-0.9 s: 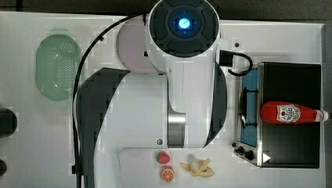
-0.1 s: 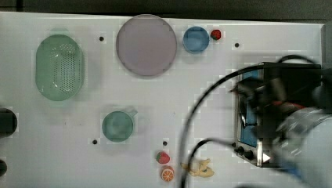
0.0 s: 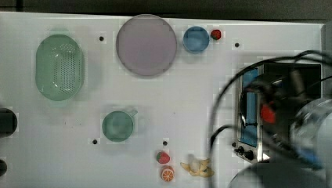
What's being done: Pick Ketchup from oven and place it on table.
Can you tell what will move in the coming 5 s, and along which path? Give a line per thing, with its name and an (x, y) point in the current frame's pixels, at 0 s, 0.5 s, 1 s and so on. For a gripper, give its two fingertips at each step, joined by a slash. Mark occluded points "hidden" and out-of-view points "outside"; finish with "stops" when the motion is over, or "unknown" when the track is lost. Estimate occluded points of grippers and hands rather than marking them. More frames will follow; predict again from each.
red ketchup bottle: (293, 113) (293, 113) (293, 113) (293, 113) (285, 110) (246, 83) hidden hidden hidden hidden hidden
gripper: (274, 129)/(259, 90) (300, 129)/(295, 98) (301, 134)/(300, 106) (304, 131)/(305, 104) (296, 123)/(296, 104) (290, 113)/(286, 88) (197, 77)/(183, 56) (178, 105)/(166, 90) (182, 102)/(172, 90) (182, 116)/(169, 100) (187, 94)/(172, 73)

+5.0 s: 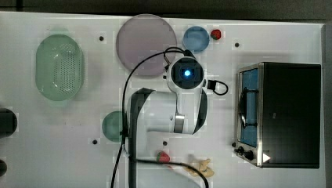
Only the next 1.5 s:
gripper: (187, 94)/(172, 74) (190, 67)/(170, 39) (198, 89)/(177, 60) (203, 91)/(183, 62)

